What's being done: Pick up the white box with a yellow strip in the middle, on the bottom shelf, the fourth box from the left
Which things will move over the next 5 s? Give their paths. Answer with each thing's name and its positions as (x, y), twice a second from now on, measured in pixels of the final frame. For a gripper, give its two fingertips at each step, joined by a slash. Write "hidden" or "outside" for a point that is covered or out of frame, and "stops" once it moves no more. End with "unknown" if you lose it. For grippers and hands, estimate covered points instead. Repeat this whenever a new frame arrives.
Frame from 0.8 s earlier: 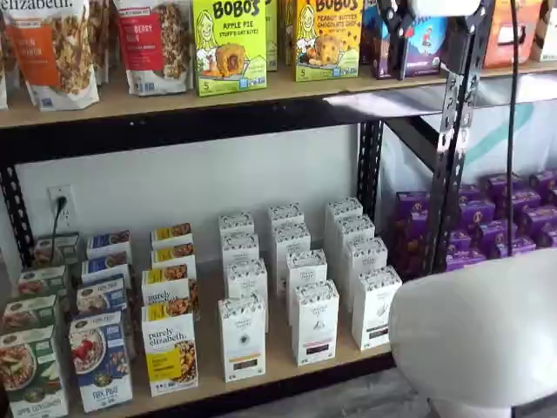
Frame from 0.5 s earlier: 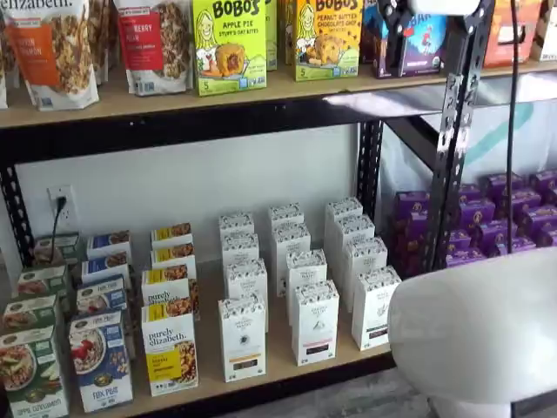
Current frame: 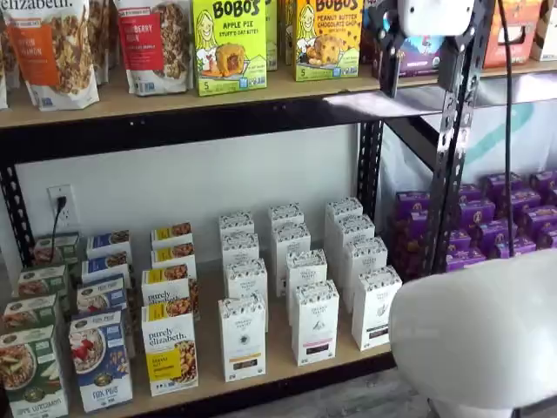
gripper: (390, 91)/(442, 88) (365, 129)/(415, 124) (336, 165)/(384, 161) (306, 191)/(350, 186) (290, 216)/(332, 210) (278, 249)/(318, 241) (266, 270)/(304, 264) (253, 287)/(290, 282) (246, 294)/(281, 289) (244, 298)/(278, 293) (247, 302)/(280, 297)

